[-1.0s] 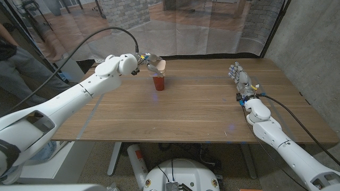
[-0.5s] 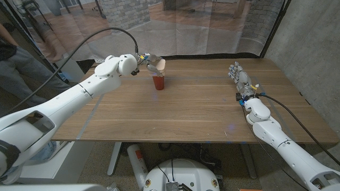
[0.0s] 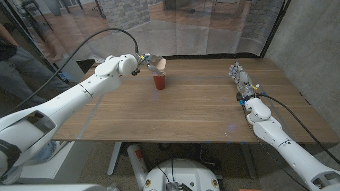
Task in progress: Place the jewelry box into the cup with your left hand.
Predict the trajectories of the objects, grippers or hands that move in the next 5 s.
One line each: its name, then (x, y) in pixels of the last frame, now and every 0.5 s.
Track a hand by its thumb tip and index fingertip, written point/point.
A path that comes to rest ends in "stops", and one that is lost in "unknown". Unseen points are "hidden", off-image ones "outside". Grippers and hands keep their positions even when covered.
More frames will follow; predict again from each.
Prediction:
left robot hand: (163, 75)/(162, 57) (163, 74)/(162, 57) (164, 73)/(161, 56) (164, 72)/(160, 56) (164, 71)/(160, 55) (165, 70)/(162, 56) (166, 70)/(163, 56) (168, 69)/(163, 54) (168, 66)/(162, 50) (168, 62)/(162, 45) (169, 57)/(163, 40)

